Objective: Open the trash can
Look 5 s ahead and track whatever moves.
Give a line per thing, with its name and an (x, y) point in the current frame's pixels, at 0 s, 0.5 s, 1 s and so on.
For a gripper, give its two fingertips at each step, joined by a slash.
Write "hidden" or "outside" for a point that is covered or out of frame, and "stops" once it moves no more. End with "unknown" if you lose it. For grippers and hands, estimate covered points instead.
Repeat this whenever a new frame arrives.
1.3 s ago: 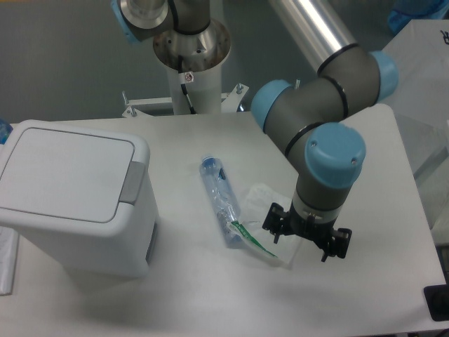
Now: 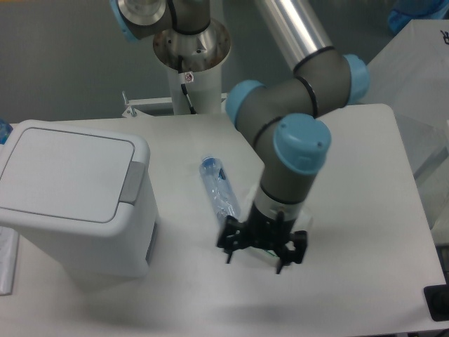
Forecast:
white trash can lid: (65, 175) (65, 175) (65, 175) (65, 175) (65, 175) (65, 175) (65, 175) (60, 171) (15, 140) (8, 141) (7, 144)
gripper: (277, 269)/(231, 260) (215, 252)/(165, 244) (203, 214)/(150, 205) (189, 185)/(138, 174) (191, 195)/(141, 186) (194, 199)/(143, 191) (194, 200)/(144, 193) (191, 194)/(140, 187) (189, 195)/(139, 188) (190, 194)/(139, 188) (241, 216)/(189, 210)

